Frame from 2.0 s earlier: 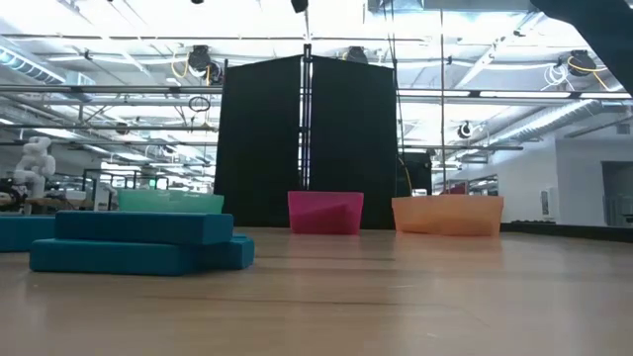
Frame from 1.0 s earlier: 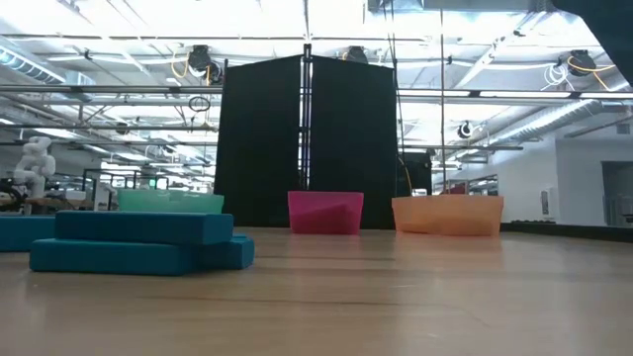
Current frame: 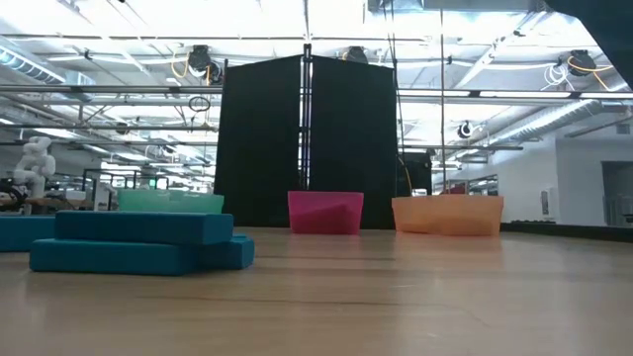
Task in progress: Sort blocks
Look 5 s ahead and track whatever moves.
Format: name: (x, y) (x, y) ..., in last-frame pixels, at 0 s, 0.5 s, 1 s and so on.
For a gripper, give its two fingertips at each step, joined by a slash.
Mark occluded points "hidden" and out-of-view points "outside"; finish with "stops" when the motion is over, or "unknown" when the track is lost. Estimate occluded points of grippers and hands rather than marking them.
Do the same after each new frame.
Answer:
teal block: hidden hidden hidden (196, 88) (157, 170) (140, 207) (144, 216) stops
robot's left gripper: outside outside outside (196, 94)/(205, 90) (166, 167)/(177, 168) (143, 201)/(157, 204) (184, 169)/(207, 165) (139, 83)/(148, 55) (114, 74)/(117, 46) (121, 77)/(127, 54) (110, 84)/(116, 69)
robot's right gripper: outside outside outside outside outside outside outside outside (305, 1)/(300, 44) (202, 111)/(202, 146) (196, 206)/(202, 204)

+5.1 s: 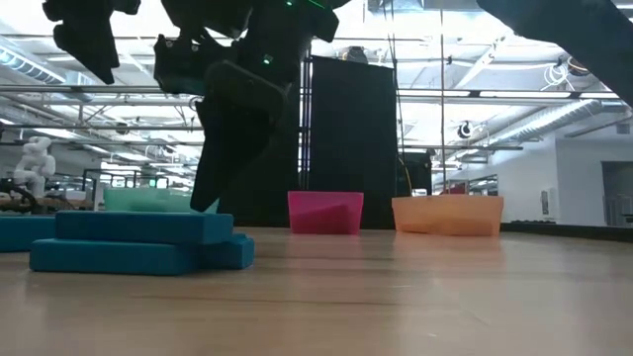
teal block: (201, 245) (201, 245) (200, 244) (194, 129) hidden hidden hidden hidden hidden hidden hidden
robot's left gripper: (110, 83)/(116, 68) (110, 83)/(116, 68) (110, 83)/(116, 68) (135, 75)/(144, 59) (183, 21)/outside outside outside outside outside outside outside
robot's right gripper: (193, 205)/(200, 203) (194, 213)/(201, 214) (211, 266)/(216, 254) (204, 180)/(207, 179) outside outside outside outside outside stops

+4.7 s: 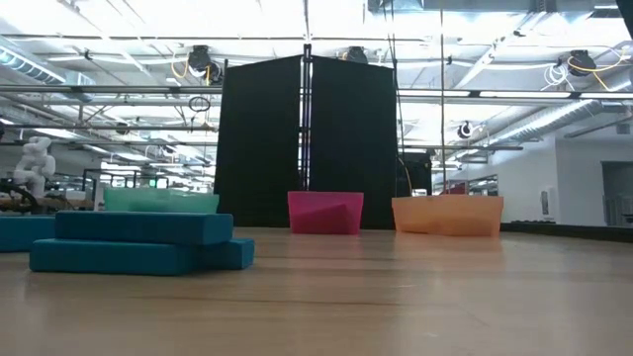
teal block: hidden hidden hidden (174, 83) (163, 150) (166, 182) (169, 202) (165, 213) stops
robot's left gripper: outside outside outside (164, 80)/(173, 81) (170, 142)/(179, 144) (168, 179)/(177, 181) (179, 187)/(195, 191) (183, 146)/(192, 134) (107, 121)/(112, 97) (41, 174)/(23, 168) (15, 196)/outside

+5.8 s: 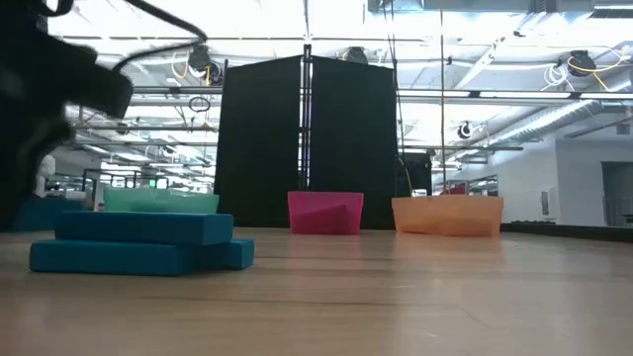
teal block: (36, 215) (176, 93) (170, 156) (176, 194) (174, 209) stops
robot's left gripper: (10, 221)/(3, 222) (175, 99)/(179, 99) (167, 160)/(172, 161) (172, 192)/(177, 193) (168, 185)/(190, 188) (201, 96)/(200, 64) (180, 34)/outside (156, 9)/outside (141, 17)/outside (133, 27)/outside (134, 27)/outside
robot's right gripper: outside outside outside outside outside outside outside/(263, 25) (90, 82)/(155, 135) (99, 186)/(176, 211) (109, 207)/(179, 221) (114, 216)/(186, 228)

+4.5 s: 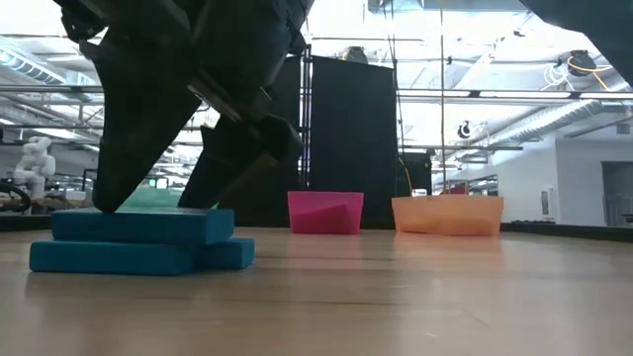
teal block: (142, 225) (141, 227) (156, 227) (135, 180) (200, 21) (178, 10) (166, 3) (180, 5) (179, 6) (180, 37) (186, 111)
robot's left gripper: (133, 27)/outside (134, 27)/outside (134, 27)/outside (134, 29)/outside (147, 33)/outside outside outside outside outside (223, 4)/outside (190, 116)/(195, 115)
robot's right gripper: (109, 207)/(179, 221) (114, 216)/(186, 228) (157, 229)/(197, 233) (149, 191)/(175, 197) (197, 30)/(213, 40) outside outside outside outside outside outside

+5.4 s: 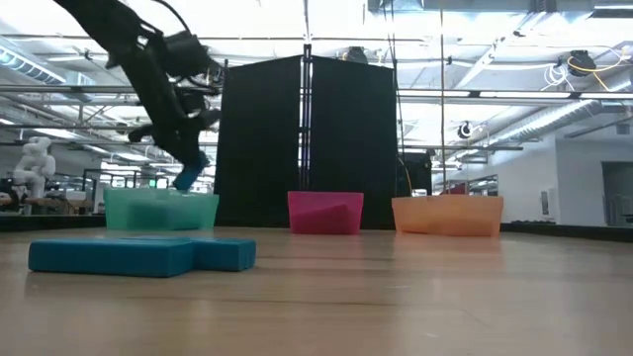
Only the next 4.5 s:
teal block: (191, 171) (189, 203) (196, 216) (196, 216) (196, 216) hidden hidden (196, 216) stops
teal block: (189, 253) (189, 253) (189, 253) (189, 253) (189, 253) (189, 253) (196, 183) (202, 114) hidden hidden
teal block: (111, 257) (111, 257) (111, 257) (111, 257) (111, 257) (98, 257) stops
robot's left gripper: (192, 167)/(197, 166) (188, 192)/(197, 192) (198, 151)/(218, 140) outside outside outside outside outside outside outside
robot's right gripper: outside outside outside (199, 13)/(222, 42) (210, 232)/(241, 233) (194, 254)/(226, 249) (209, 256)/(221, 254) (205, 153)/(217, 157) outside outside

